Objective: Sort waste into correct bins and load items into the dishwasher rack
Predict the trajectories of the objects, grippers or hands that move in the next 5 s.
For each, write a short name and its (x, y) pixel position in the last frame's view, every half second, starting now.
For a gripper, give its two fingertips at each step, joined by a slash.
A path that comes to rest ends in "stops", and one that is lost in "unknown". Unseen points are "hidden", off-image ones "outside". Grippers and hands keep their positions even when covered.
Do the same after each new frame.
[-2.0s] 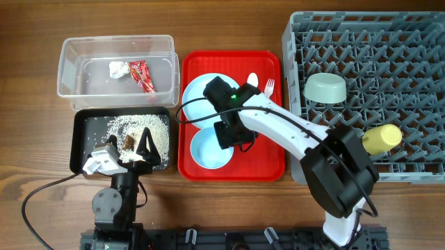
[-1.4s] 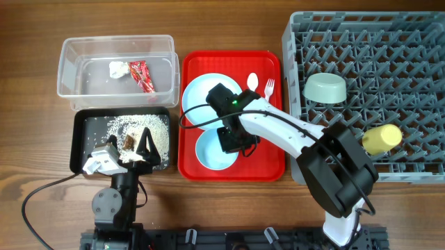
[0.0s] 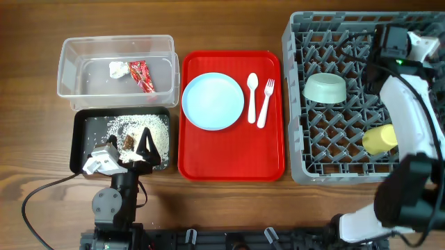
light blue bowl: hidden (405, 76) (405, 76) (396, 75) (410, 80) (419, 81) (416, 81) (404, 84) (389, 90) (380, 93) (380, 93)
robot's right gripper: (432, 85)/(432, 85) (425, 81)/(425, 81) (423, 81)/(424, 81) (413, 75)/(413, 75) (430, 80)/(431, 80) (439, 78)/(439, 78) (437, 80)/(437, 80) (401, 74)/(422, 70) (365, 35)/(399, 32) (281, 79)/(312, 67) (298, 77)/(304, 76)

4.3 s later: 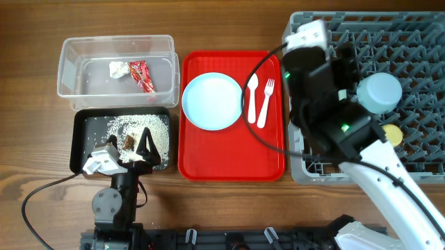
light blue plate: (213, 101) (213, 101) (213, 101) (213, 101) (213, 101) (213, 101) (213, 101) (213, 101) (209, 109) (290, 78) (363, 53)
robot's right gripper: (309, 58)/(342, 48) (265, 96)/(284, 90) (326, 70)/(327, 70) (332, 68)/(333, 69) (331, 96)/(331, 96) (308, 84)/(309, 84) (234, 109)/(257, 109) (232, 115)/(242, 118) (239, 117)/(239, 117) (284, 74)/(284, 74) (416, 59)/(416, 59)

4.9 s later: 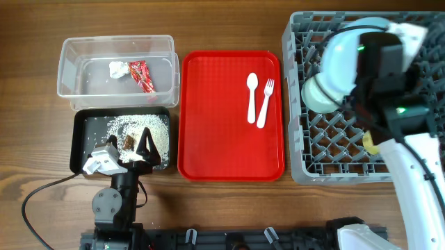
light blue plate: (359, 57) (382, 38) (381, 28) (365, 26) (345, 31) (327, 37) hidden (325, 41) stops
white plastic spoon: (252, 98) (252, 98) (252, 98) (252, 98) (252, 98) (252, 98) (252, 98) (252, 98) (253, 98) (254, 98) (257, 89)
robot's right gripper: (400, 62)/(401, 62) (418, 30)/(419, 30) (403, 23)/(403, 23) (386, 17)/(387, 17) (374, 11)/(387, 6) (357, 2)/outside (303, 54)/(328, 46) (249, 93)/(266, 92) (242, 89)/(259, 89) (252, 94)/(254, 94) (257, 79)/(259, 79)

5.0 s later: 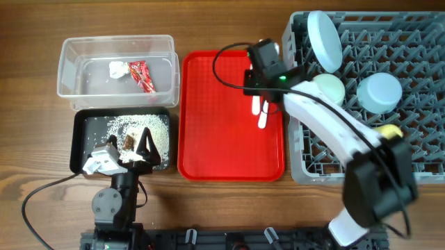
white plastic spoon: (257, 89) (305, 74) (304, 81) (300, 86) (297, 90) stops
white plastic fork: (266, 103) (266, 103) (266, 103) (266, 103) (266, 103) (267, 102) (269, 101) (273, 98) (292, 86) (306, 78) (302, 84)
robot's right gripper: (257, 79)/(259, 79) (304, 63)/(307, 63) (305, 71)/(307, 71) (296, 77)/(311, 75) (254, 85)/(269, 82) (256, 106)/(271, 106) (265, 104)/(268, 105) (268, 89)/(271, 89) (308, 77)/(311, 77) (297, 74)/(314, 73) (316, 107)/(360, 99)

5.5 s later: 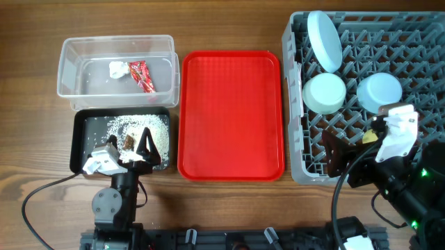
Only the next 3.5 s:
robot's right gripper: (324, 133)/(370, 122) (313, 129)/(358, 115) (299, 144)/(336, 132) (301, 137)/(338, 127) stops

